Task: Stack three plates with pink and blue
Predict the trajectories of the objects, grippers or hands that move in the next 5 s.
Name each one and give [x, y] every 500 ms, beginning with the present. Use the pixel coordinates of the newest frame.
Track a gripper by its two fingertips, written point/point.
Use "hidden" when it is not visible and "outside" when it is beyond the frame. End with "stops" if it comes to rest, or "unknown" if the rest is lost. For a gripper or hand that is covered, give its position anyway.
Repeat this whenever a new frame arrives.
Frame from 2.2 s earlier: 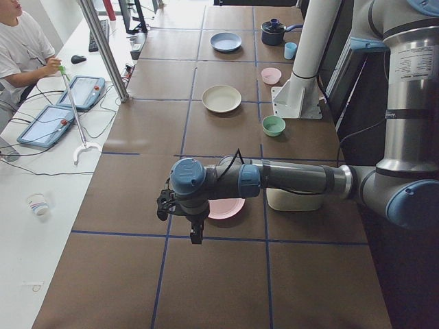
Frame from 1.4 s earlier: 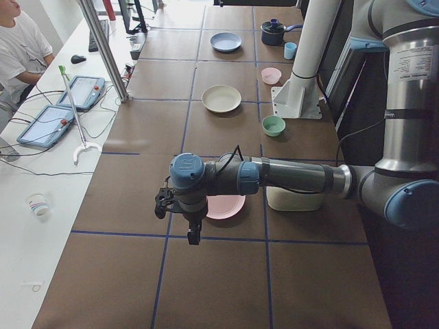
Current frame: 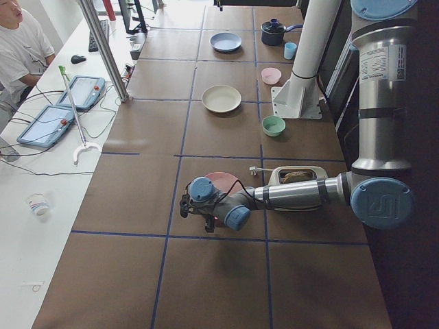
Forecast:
pink plate: [220, 197] [218, 162] [217, 126] [216, 98] [221, 96] stops
blue plate: [226, 42] [226, 42] [226, 42] [226, 42] [226, 42] [226, 42] [226, 42] [226, 42] [224, 45] [221, 51] [220, 72]
robot's left gripper: [213, 228]/[214, 209] [216, 212]/[216, 209] [203, 164]/[203, 163] [210, 115]/[210, 114] [218, 108]/[218, 108] [215, 110]/[217, 101] [210, 113]/[214, 97] [210, 112]/[213, 96] [210, 111]/[214, 95] [210, 108]/[214, 92] [208, 107]/[212, 90]
robot's right gripper: [217, 14]/[214, 10] [217, 14]/[214, 10] [217, 14]/[214, 11] [217, 14]/[214, 12] [217, 15]/[214, 12] [217, 17]/[215, 14] [216, 30]/[215, 26] [217, 37]/[218, 34] [221, 39]/[221, 38] [218, 47]/[218, 47] [213, 70]/[213, 70]

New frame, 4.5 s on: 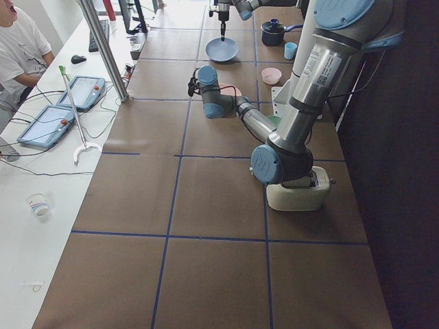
blue plate: [222, 49] [220, 70] [219, 86] [221, 90] [222, 95] stops
robot's left gripper: [211, 109]/[214, 93] [208, 107]/[212, 90] [207, 107]/[210, 91] [205, 111]/[208, 94] [191, 144]/[196, 126] [186, 205]/[195, 185] [193, 244]/[202, 219] [197, 238]/[203, 213] [197, 234]/[201, 208] stops
robot's right gripper: [218, 45]/[218, 45] [213, 69]/[213, 69] [219, 82]/[219, 82] [217, 77]/[218, 76] [207, 41]/[209, 39] [206, 16]/[205, 13] [207, 7]/[206, 2] [208, 6]/[207, 1] [209, 7]/[209, 2] [212, 3]/outside [214, 5]/outside

